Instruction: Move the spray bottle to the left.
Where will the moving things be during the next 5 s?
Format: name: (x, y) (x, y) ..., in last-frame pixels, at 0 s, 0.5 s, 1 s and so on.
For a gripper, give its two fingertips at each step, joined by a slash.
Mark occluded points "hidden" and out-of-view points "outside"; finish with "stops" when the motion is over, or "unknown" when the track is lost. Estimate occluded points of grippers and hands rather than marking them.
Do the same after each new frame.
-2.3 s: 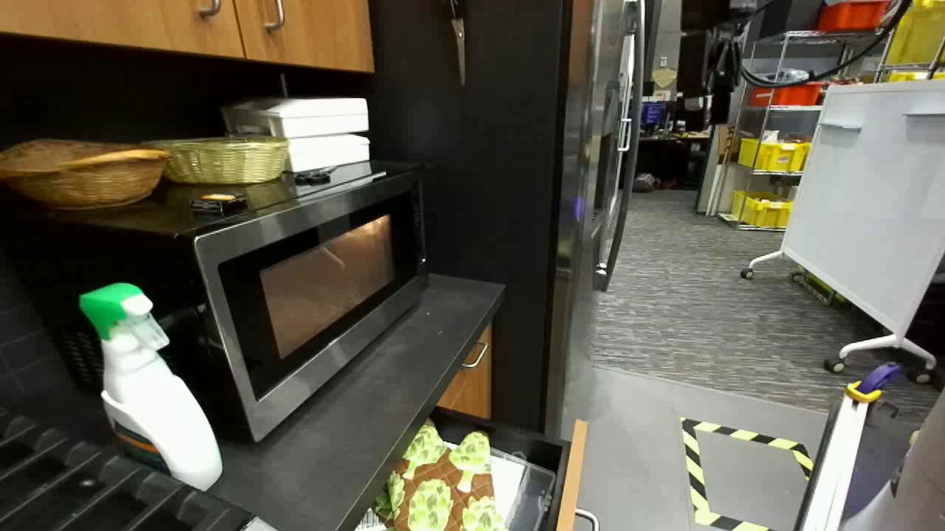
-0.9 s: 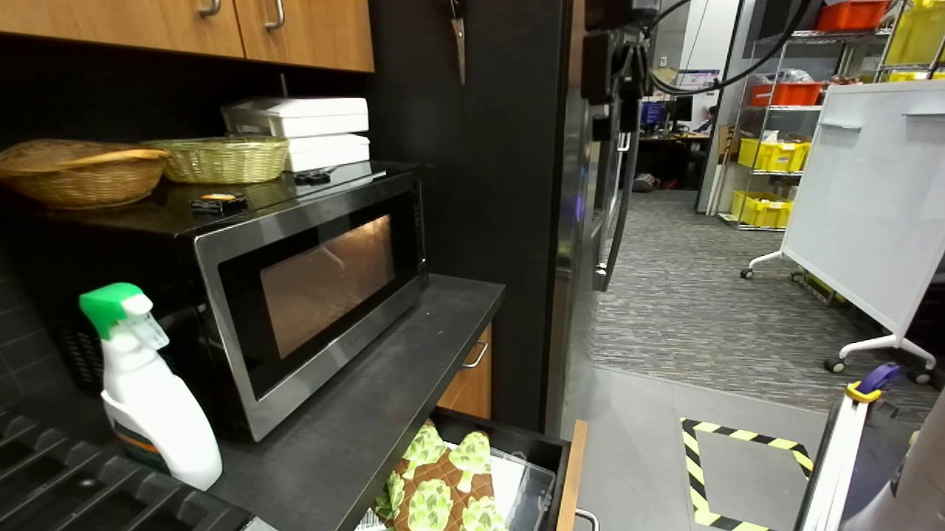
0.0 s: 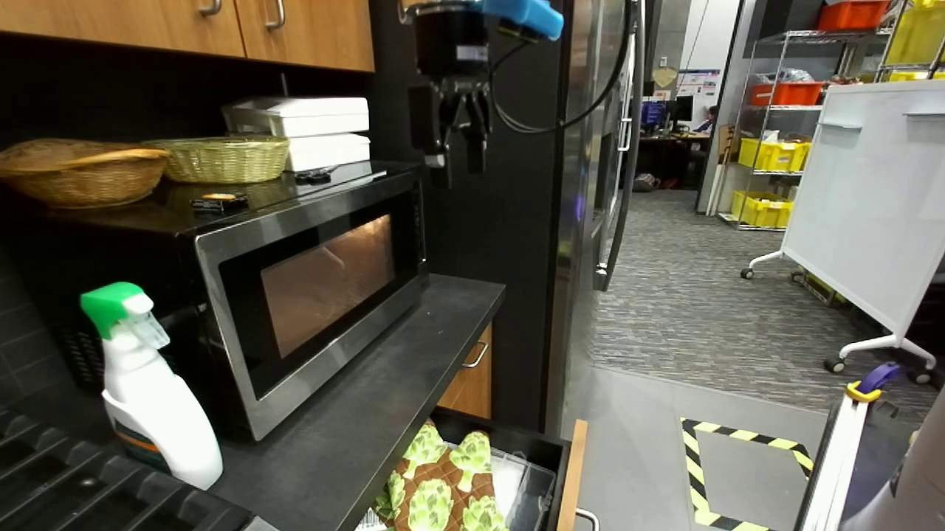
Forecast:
black two-finger gripper: (442, 187)/(477, 173) (353, 220)/(399, 201) (283, 227)/(338, 209) (230, 234)/(294, 215) (160, 266)/(238, 240) (97, 293)/(188, 262) (75, 303)/(174, 271) (61, 315)/(167, 280) (70, 325)/(174, 288) stops

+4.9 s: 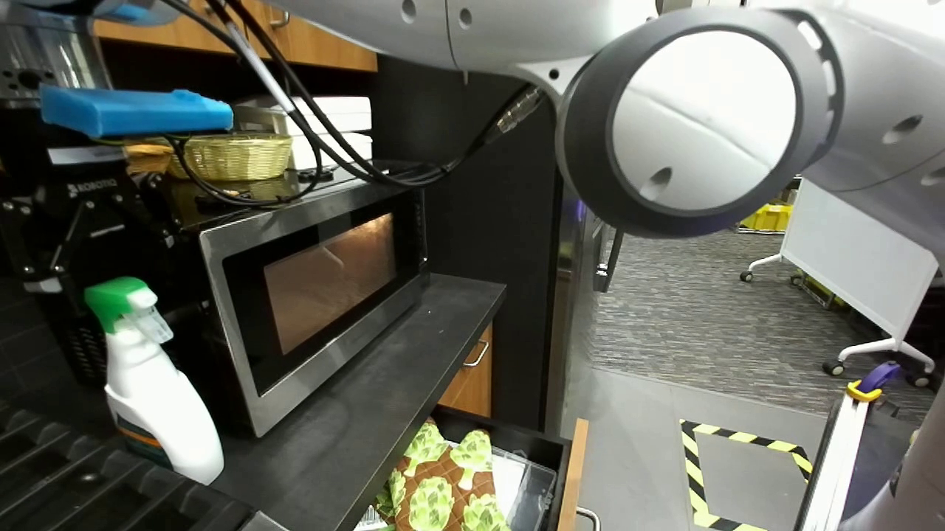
black two-finger gripper: (71, 326)/(176, 289) (71, 325)/(176, 288) (70, 323)/(175, 287) (67, 326)/(174, 289) (66, 329)/(173, 292) (66, 328)/(173, 291) (66, 327)/(172, 291) (63, 328)/(170, 291) (60, 344)/(167, 305) (62, 356)/(170, 315) (68, 361)/(174, 320)

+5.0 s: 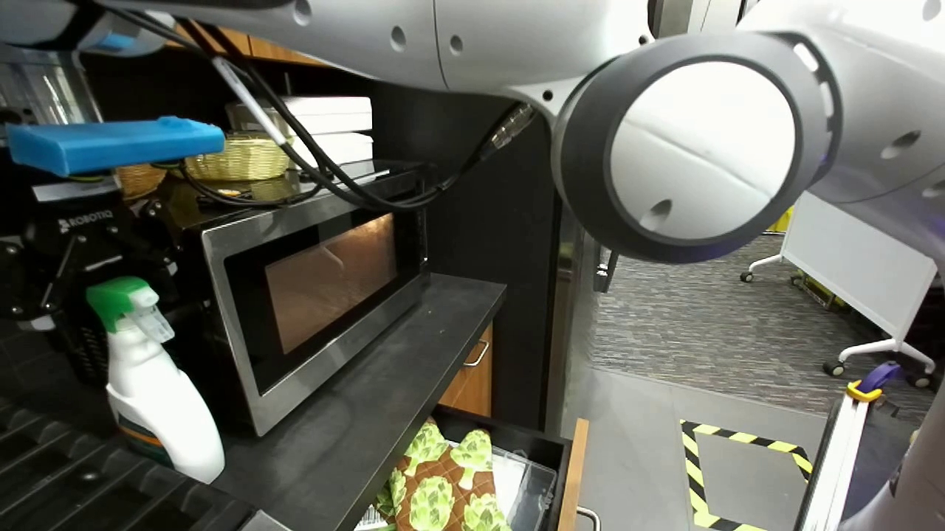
white spray bottle with green nozzle: (154, 398) (154, 398) (154, 398) (156, 397) (158, 397) (167, 399) (178, 402) (186, 405) (187, 407) (190, 398) (192, 394)
black two-finger gripper: (68, 361)/(174, 320) (75, 357)/(165, 322) (88, 351)/(153, 325) (110, 345)/(144, 330) (114, 344)/(145, 330) (121, 345)/(153, 331) (130, 347)/(161, 333) (135, 349)/(166, 334) (131, 353)/(164, 336) (130, 341)/(164, 325) (131, 335)/(165, 319)

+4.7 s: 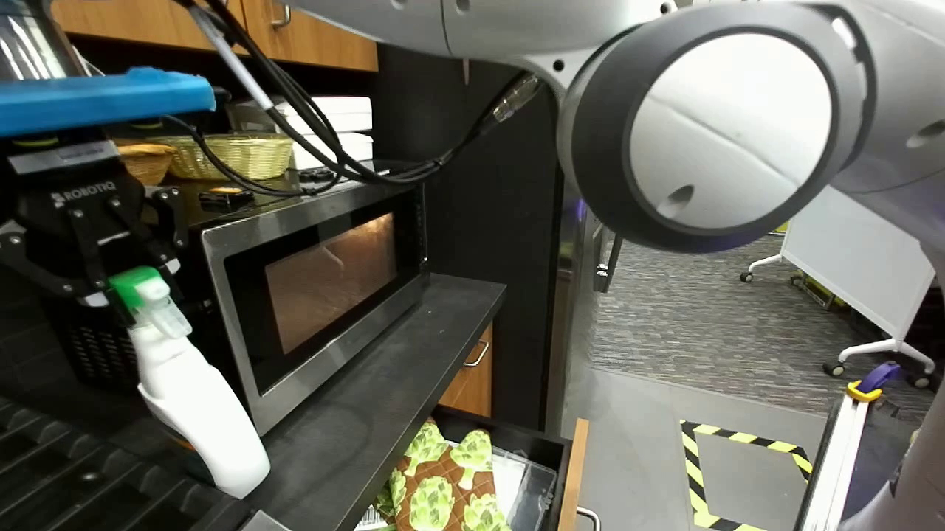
white spray bottle with green nozzle: (191, 395) (193, 393) (197, 386) (193, 376) (183, 371) (171, 355) (152, 348) (126, 354) (98, 362) (54, 382) (20, 425)
black two-finger gripper: (130, 336)/(164, 320) (131, 334)/(165, 318) (132, 324)/(167, 308) (125, 310)/(162, 294) (109, 303)/(147, 287) (92, 285)/(133, 270) (68, 276)/(112, 259) (39, 276)/(86, 259) (11, 277)/(60, 259) (1, 285)/(18, 265) outside

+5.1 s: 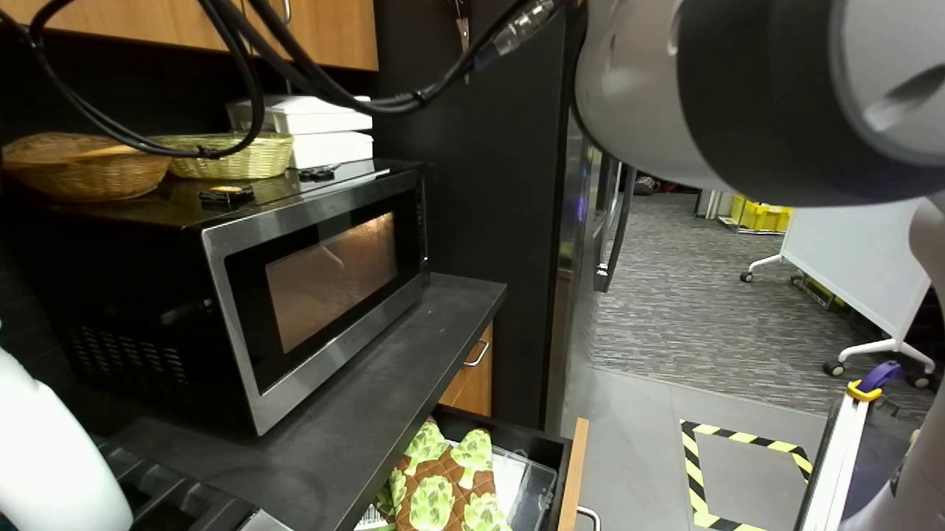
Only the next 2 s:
black two-finger gripper: outside outside outside (0, 280)/(28, 245) (0, 253)/(36, 226)

